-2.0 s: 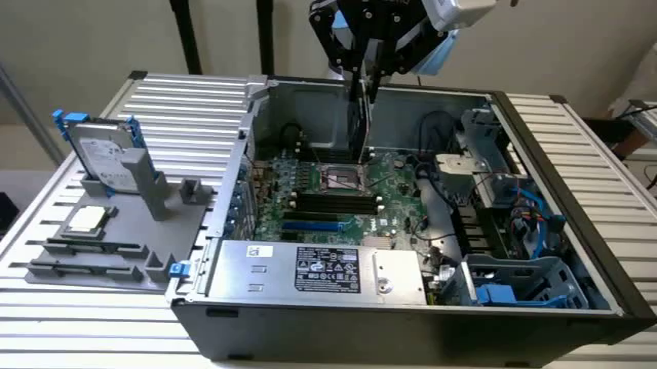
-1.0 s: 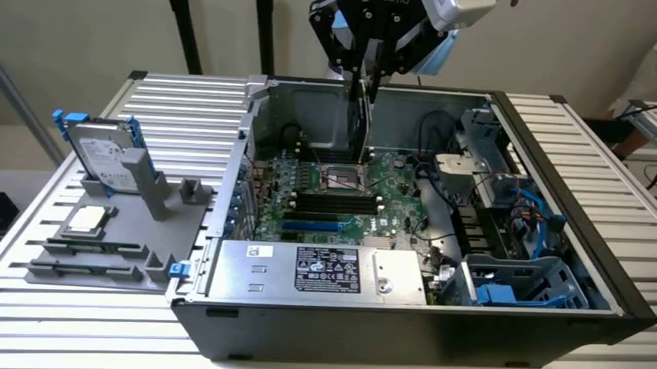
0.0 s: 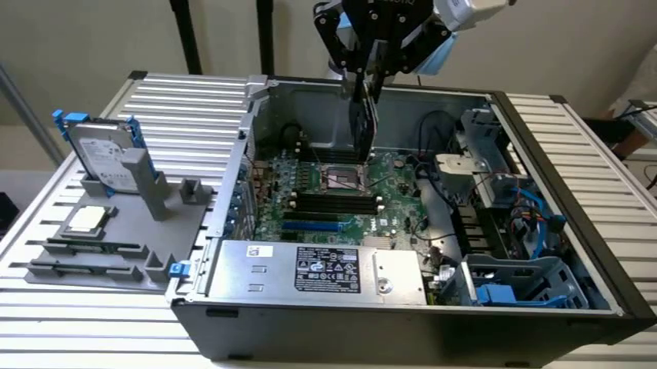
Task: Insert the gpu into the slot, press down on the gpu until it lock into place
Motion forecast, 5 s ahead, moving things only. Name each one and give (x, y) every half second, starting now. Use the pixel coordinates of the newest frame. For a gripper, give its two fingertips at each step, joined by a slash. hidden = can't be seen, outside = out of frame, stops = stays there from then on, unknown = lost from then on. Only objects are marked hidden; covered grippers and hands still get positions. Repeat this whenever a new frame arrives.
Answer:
graphics card: (359, 114) (359, 113) (359, 113) (358, 112) (357, 110) (355, 109) (353, 107) (351, 106) stops

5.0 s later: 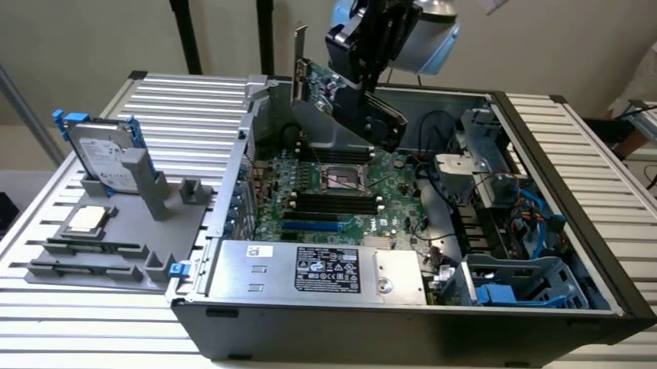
graphics card: (349, 104) (351, 104) (352, 105) (352, 108) (351, 111) (351, 113) (350, 116) (349, 120) (348, 126) (347, 132) (344, 138)
gripper: (361, 95)/(353, 101) (364, 96)/(357, 102) (365, 96)/(359, 103) (365, 98)/(360, 105) (365, 100)/(361, 108) (364, 102)/(361, 110) (363, 104)/(361, 113) (361, 108)/(361, 116) (360, 111)/(361, 120) (359, 116)/(361, 125) (359, 126)/(360, 135)

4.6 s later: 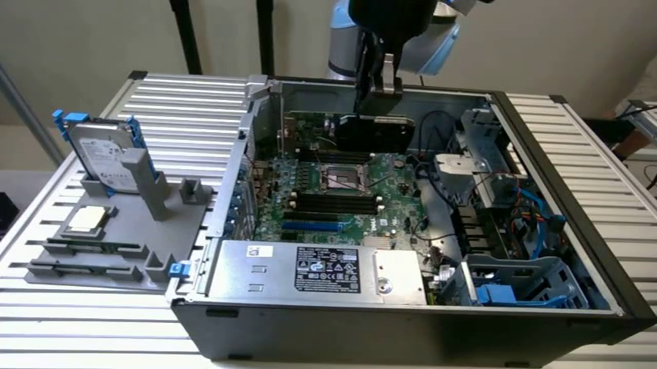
graphics card: (347, 133) (343, 139) (339, 146) (335, 153) (333, 161) (329, 166) (326, 171) (323, 175) (321, 180) (319, 184) (318, 189)
gripper: (359, 118)/(361, 127) (358, 127)/(360, 136) (353, 133)/(353, 142) (347, 139)/(347, 149) (344, 148)/(345, 157) (341, 153)/(341, 163) (337, 158)/(338, 168) (334, 163)/(334, 173) (332, 168)/(333, 178) (330, 173)/(330, 183) (327, 178)/(327, 187)

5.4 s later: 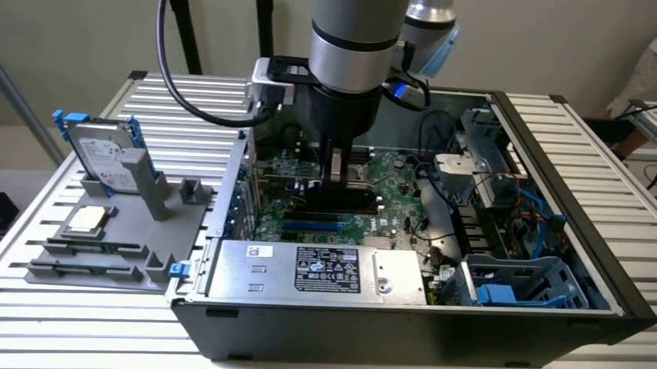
graphics card: (316, 193) (314, 197) (313, 199) (312, 201) stops
gripper: (326, 181)/(326, 191) (325, 186)/(325, 195) (324, 189)/(324, 198) (323, 190)/(323, 200) (322, 192)/(322, 201) stops

